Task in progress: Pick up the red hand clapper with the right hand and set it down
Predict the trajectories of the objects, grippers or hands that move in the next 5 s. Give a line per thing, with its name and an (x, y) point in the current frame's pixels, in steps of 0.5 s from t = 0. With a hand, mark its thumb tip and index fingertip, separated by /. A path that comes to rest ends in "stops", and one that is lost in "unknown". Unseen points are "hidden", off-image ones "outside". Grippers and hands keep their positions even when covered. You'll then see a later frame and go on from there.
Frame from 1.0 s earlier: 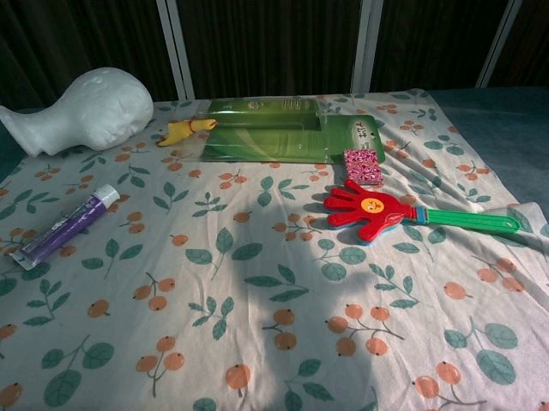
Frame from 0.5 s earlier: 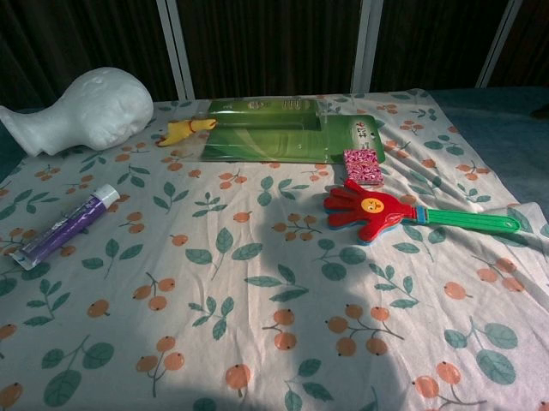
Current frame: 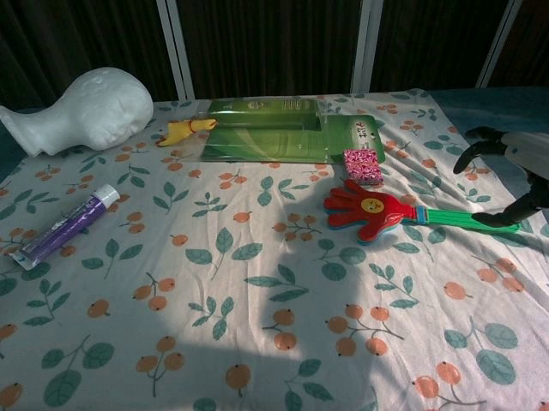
red hand clapper with green handle: (405, 214) (405, 214) (405, 214) (405, 214) (406, 216) (397, 208) (389, 198) (379, 183) (372, 159) (347, 122) (338, 38)
right robot hand: (473, 217)/(456, 172) (451, 225)/(442, 198) (438, 230)/(431, 208) (436, 228)/(430, 209) (435, 228)/(431, 211) (428, 218)/(424, 201) (419, 206)/(416, 191) (411, 191)/(408, 176) (401, 173)/(400, 158) (381, 150)/(380, 131) (382, 85)/(382, 63)

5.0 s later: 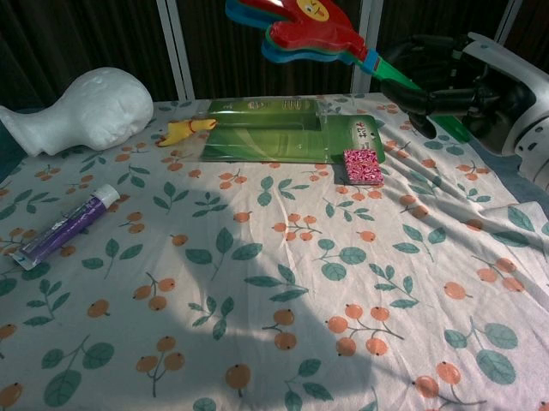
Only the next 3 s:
red hand clapper with green handle: (338, 38) (351, 168) (370, 44) (345, 131) (348, 197) (347, 223) (347, 223)
right robot hand: (382, 85)/(382, 63) (382, 181)/(378, 163) (399, 81)/(401, 65) (381, 155)/(380, 137) (379, 208)/(375, 179) (414, 231)/(398, 149) (524, 208)/(492, 99)

